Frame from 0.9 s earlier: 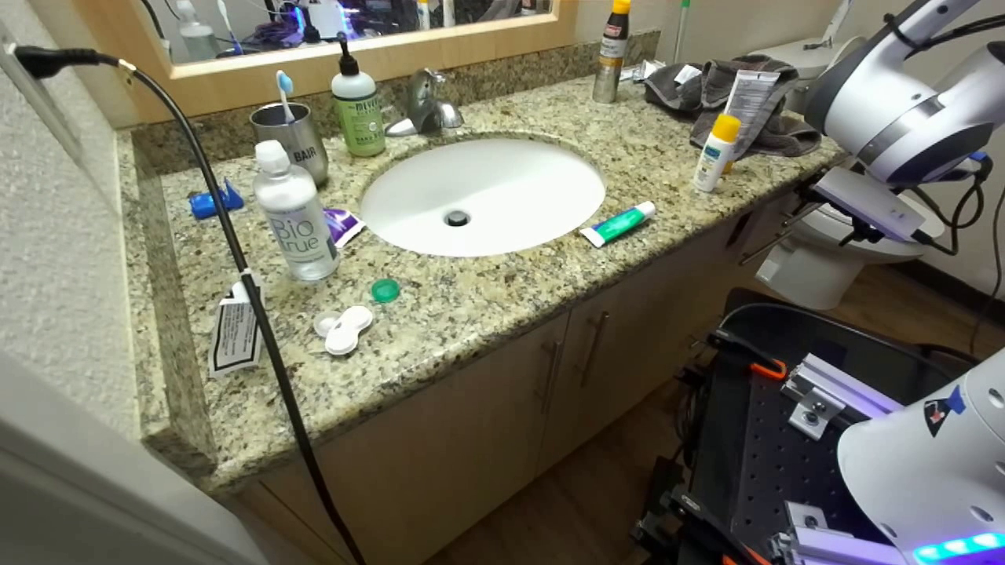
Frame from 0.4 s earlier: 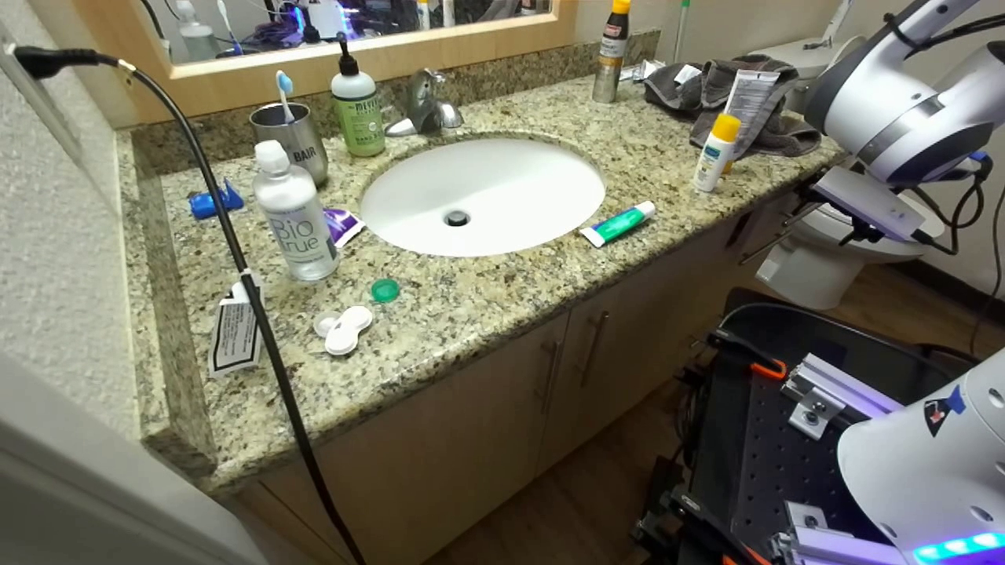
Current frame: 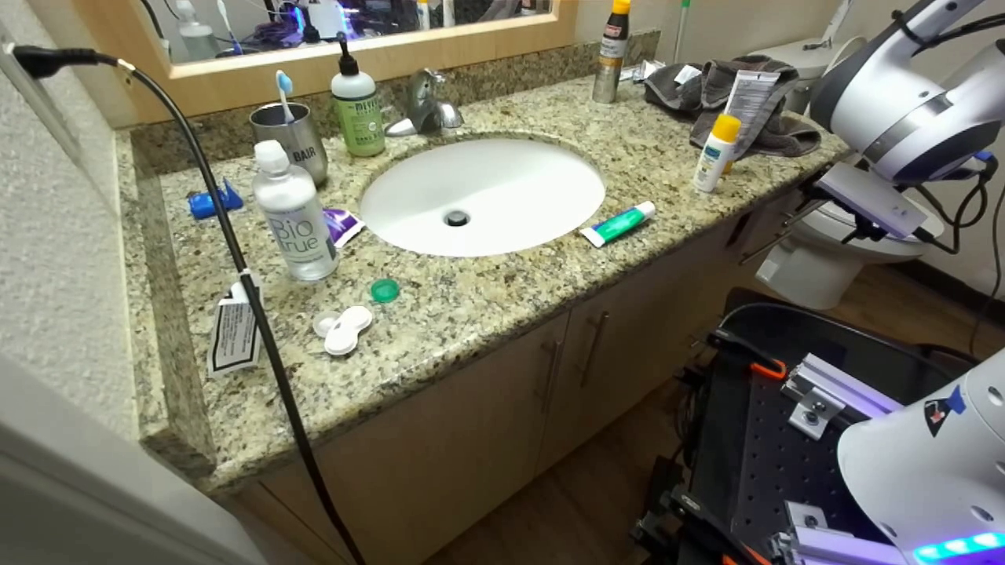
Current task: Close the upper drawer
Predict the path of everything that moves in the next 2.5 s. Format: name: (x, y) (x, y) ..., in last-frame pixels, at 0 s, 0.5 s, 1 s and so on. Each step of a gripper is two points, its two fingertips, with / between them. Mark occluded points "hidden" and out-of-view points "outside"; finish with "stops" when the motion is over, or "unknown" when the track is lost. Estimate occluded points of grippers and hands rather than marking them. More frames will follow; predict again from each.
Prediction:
gripper: (844, 239)/(801, 211) (867, 217)/(829, 184) (853, 264)/(807, 238) (828, 276)/(784, 251) (854, 232)/(810, 206) (863, 218)/(816, 194)

